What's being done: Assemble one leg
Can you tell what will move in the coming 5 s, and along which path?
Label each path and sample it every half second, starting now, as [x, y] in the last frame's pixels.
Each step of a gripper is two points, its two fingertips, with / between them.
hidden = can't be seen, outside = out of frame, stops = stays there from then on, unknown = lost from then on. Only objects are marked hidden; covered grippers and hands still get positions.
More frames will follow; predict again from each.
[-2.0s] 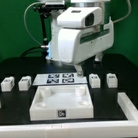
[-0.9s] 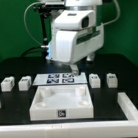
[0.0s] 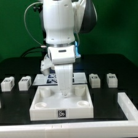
white square tabletop: [62, 103] [62, 103] [65, 103] [74, 106] [92, 111] [96, 112] stops
robot gripper: [65, 97]/[64, 85] [65, 94]/[64, 90] [65, 93]/[64, 89] [74, 95]/[73, 91] [88, 100]/[87, 95] [91, 103]/[89, 95] [91, 106]/[88, 94] [92, 101]/[93, 88] [96, 87]/[104, 77] [99, 81]/[118, 74] [101, 79]/[126, 75]

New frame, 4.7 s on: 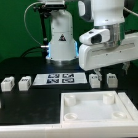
white table leg with tags: [112, 80] [112, 80] [112, 80] [112, 80] [112, 80] [113, 80] [113, 80] [112, 69] [113, 59] [114, 53] [119, 52]
robot gripper: [100, 81]/[125, 75] [101, 79]/[127, 75] [102, 78]/[128, 75] [103, 80]/[127, 78] [103, 82]/[126, 81] [106, 82]/[123, 81] [109, 82]/[120, 81] [106, 69]/[120, 67] [108, 58]/[122, 55] [105, 49]/[124, 45] [107, 44]/[128, 38]

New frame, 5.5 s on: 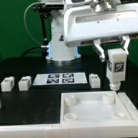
white table leg with tags: [116, 69] [118, 80] [119, 92] [119, 100] [119, 100] [119, 100] [119, 100] [119, 100] [118, 100] [119, 101] [120, 102]
robot gripper: [105, 61]/[126, 55] [106, 73]/[127, 67] [108, 85]/[127, 80] [107, 93]/[129, 88] [104, 96]/[131, 89] [102, 96]/[132, 90] [102, 95]/[134, 89] [104, 94]/[137, 87] [105, 96]/[133, 91] [108, 96]/[129, 95] [111, 93]/[126, 98]

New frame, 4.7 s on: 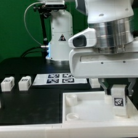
white table leg with tags: [119, 101] [121, 102] stops
robot gripper: [109, 95]/[129, 96] [113, 91]/[126, 100] [114, 90]/[129, 102] [113, 93]/[131, 101] [113, 96]/[132, 99] [113, 96]/[131, 101] [114, 93]/[128, 104] [111, 96]/[132, 101] [109, 100]/[136, 97] [110, 100]/[135, 99] [111, 98]/[128, 103]

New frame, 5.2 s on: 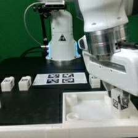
robot gripper: [111, 97]/[125, 104] [110, 96]/[133, 104] [107, 100]/[137, 100] [108, 102]/[136, 98] [111, 100]/[131, 102] [115, 98]/[127, 104] [119, 96]/[124, 106] [118, 93]/[125, 110] [117, 91]/[131, 106] [116, 89]/[137, 102] [111, 89]/[137, 102]

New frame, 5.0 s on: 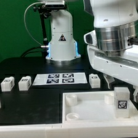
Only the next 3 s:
white square tabletop: [97, 112] [97, 112] [97, 112] [94, 111] [87, 107] [86, 107] [91, 110]
white table leg with tags: [122, 103] [122, 103] [122, 103] [119, 102] [112, 102] [110, 101] [114, 101]
robot gripper: [111, 89]/[137, 102] [110, 91]/[137, 99] [109, 96]/[136, 98] [109, 96]/[131, 99] [103, 94]/[122, 100] [99, 91]/[122, 99] [98, 85]/[131, 93]

